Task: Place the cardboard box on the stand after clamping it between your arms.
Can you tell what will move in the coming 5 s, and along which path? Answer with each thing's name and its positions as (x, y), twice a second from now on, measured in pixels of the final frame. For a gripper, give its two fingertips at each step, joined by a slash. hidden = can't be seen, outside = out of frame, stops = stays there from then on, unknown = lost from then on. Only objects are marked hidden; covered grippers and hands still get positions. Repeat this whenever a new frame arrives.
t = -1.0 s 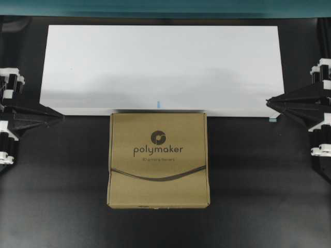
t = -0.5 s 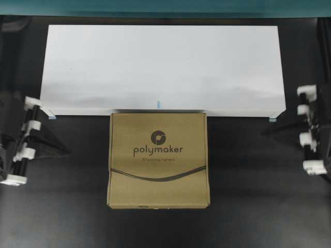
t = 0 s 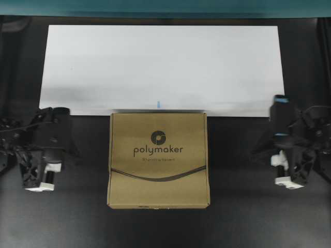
brown cardboard box: (159, 161) (159, 161) (159, 161) (159, 164) (159, 153) (158, 141) (160, 116) (159, 94) (159, 75) (161, 63) (162, 59)
robot's left gripper: (88, 153)/(87, 164) (100, 150)/(100, 181) (115, 156)/(116, 186) (123, 159)/(120, 190) (123, 157)/(119, 187) (115, 130)/(113, 166) (118, 107)/(117, 142) (121, 82)/(123, 115) (119, 54)/(123, 85) (120, 40)/(124, 71) (120, 36)/(125, 66)
robot's right gripper: (248, 164)/(248, 154) (233, 181)/(234, 149) (204, 185)/(206, 154) (200, 187)/(200, 155) (199, 189)/(199, 157) (206, 174)/(206, 137) (204, 149)/(204, 113) (203, 123)/(202, 88) (196, 100)/(198, 68) (197, 89)/(198, 58) (200, 80)/(202, 50)

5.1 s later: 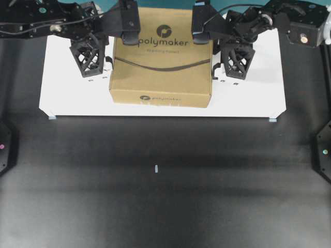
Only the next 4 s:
robot's left gripper: (119, 37)/(123, 68) (101, 42)/(104, 72) (77, 42)/(83, 75) (74, 68)/(77, 106) (80, 102)/(76, 142) (78, 110)/(71, 148) (71, 108)/(64, 147) (70, 109)/(64, 148) (67, 108)/(60, 147)
robot's right gripper: (201, 80)/(203, 50) (212, 74)/(216, 44) (227, 77)/(236, 45) (244, 117)/(247, 79) (259, 137)/(257, 97) (274, 142)/(269, 101) (275, 146)/(269, 105) stops

